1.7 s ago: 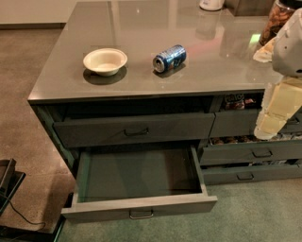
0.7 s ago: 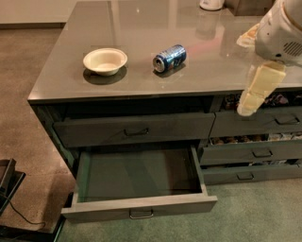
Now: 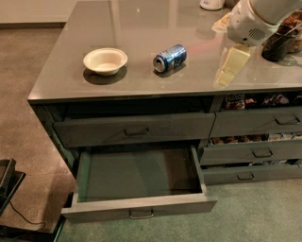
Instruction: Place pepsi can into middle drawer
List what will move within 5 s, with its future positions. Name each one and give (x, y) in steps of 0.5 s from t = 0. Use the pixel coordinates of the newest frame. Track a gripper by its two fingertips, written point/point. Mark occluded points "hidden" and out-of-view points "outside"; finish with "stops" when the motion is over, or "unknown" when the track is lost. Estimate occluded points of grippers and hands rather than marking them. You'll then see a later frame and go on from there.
robot gripper with yellow fingers: (219, 87)/(213, 28) (209, 81)/(205, 26) (201, 78)/(198, 25) (195, 76)/(193, 25) (189, 74)/(188, 25) (186, 73)/(185, 26) (182, 73)/(181, 27) (178, 75)/(177, 29) (176, 77)/(173, 35) (173, 79)/(170, 41) (172, 75)/(169, 46)

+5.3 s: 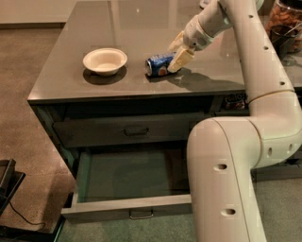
blue pepsi can: (163, 64) (163, 65) (161, 66) (160, 64) (160, 64) (160, 64) (158, 63) (165, 58) stops
robot gripper with yellow fingers: (171, 70)/(169, 50) (172, 63)/(171, 49) (170, 60)/(168, 51) (169, 59)/(167, 50) (169, 59)/(167, 50) (169, 61)/(167, 50) (167, 67)/(165, 51) (171, 74)/(170, 33) (168, 73)/(170, 34) (168, 71)/(175, 32) (167, 68)/(179, 30)

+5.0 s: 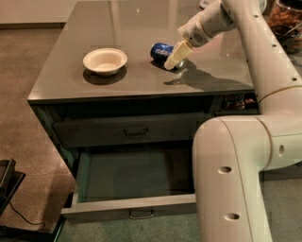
blue pepsi can: (167, 56) (168, 56) (168, 55) (166, 56) (163, 56) (161, 55) (161, 56) (162, 55) (167, 53) (172, 53) (171, 54)
robot gripper with yellow fingers: (167, 68)/(179, 30) (166, 71)/(181, 36) (166, 75)/(183, 42) (162, 77)/(178, 51) (160, 72)/(171, 55) (160, 69)/(170, 53) (159, 69)/(169, 53) (161, 69)/(171, 53) (168, 68)/(176, 51) (175, 69)/(182, 49) (175, 69)/(182, 50)

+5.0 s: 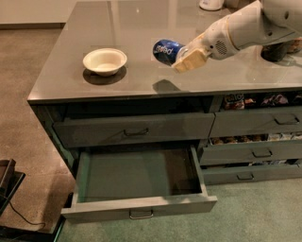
blue pepsi can: (171, 54) (174, 59) (177, 66) (175, 69) (171, 87) (164, 117) (154, 156) (153, 158) (148, 164) (143, 167) (142, 170)
robot gripper with yellow fingers: (175, 69)/(182, 50) (181, 76)/(188, 53) (186, 85)/(195, 57) (185, 87)/(192, 59) (180, 107)/(188, 78) (172, 138)/(180, 109) (161, 175)/(168, 150) (160, 177)/(165, 152) (154, 181)/(159, 157) (149, 183)/(153, 161) (146, 184)/(151, 164)

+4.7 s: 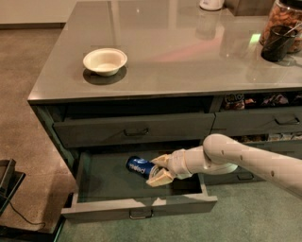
blue pepsi can: (143, 168) (141, 171) (141, 172) (141, 173) (140, 173) (138, 173) (135, 173) stops
robot gripper with yellow fingers: (148, 183)/(152, 162) (146, 185)/(150, 164) (145, 186)/(149, 166) (145, 186)/(149, 167) (146, 186)/(148, 167) (143, 185)/(146, 167) (141, 185)/(143, 166) (141, 185)/(143, 166) (141, 184)/(143, 165) (142, 186)/(145, 162) (146, 195)/(148, 155)

